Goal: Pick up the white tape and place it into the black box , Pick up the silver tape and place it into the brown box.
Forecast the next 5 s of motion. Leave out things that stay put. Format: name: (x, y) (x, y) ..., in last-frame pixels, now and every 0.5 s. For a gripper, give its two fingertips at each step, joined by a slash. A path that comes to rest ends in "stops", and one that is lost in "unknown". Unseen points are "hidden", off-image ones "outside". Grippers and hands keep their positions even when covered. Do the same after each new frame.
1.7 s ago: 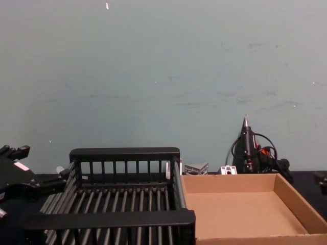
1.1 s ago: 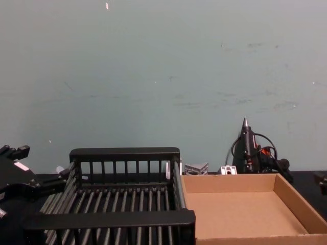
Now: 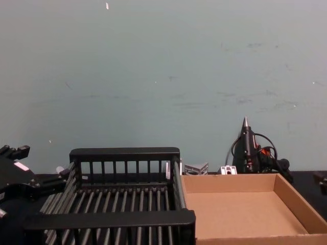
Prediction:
right gripper: (315, 178)/(326, 154) (317, 177)/(326, 153) (318, 177)/(326, 153) (323, 207)/(326, 181) outside outside outside outside outside outside outside

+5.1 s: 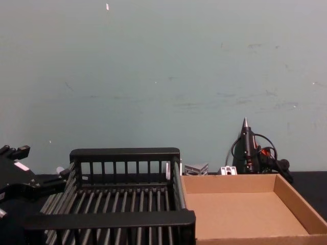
white tape roll: hidden hidden hidden hidden (316, 225) (280, 187) (217, 162) (165, 152) (132, 158) (128, 176) (133, 202)
right gripper: outside outside outside outside outside (282, 162)/(289, 157) (229, 147)/(235, 142) (177, 136)/(183, 132) (145, 143)/(151, 138) (141, 160)/(146, 156) (136, 163)/(149, 155)

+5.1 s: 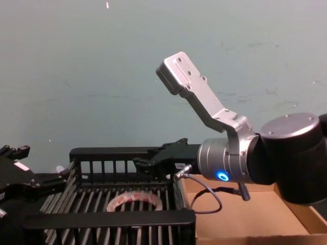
right gripper: (135, 163)/(150, 154) (143, 155)/(164, 143) (151, 147)/(177, 131) (158, 139)/(191, 120) (208, 152)/(243, 131) (239, 216)/(273, 186) (284, 242)/(317, 220) outside outside outside outside

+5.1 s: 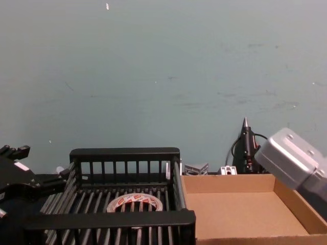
silver tape roll: hidden hidden hidden hidden hidden (234, 175) (231, 190) (232, 202) stops
right gripper: outside outside outside outside outside (237, 165)/(242, 161) (234, 180)/(240, 176) (231, 184)/(243, 179) (226, 182)/(248, 172) (220, 179)/(252, 164) (231, 164)/(270, 145)

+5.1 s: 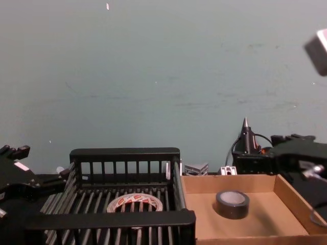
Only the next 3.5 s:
right gripper: (235, 160)/(274, 141) (245, 183)/(285, 159) (245, 201)/(286, 178) stops

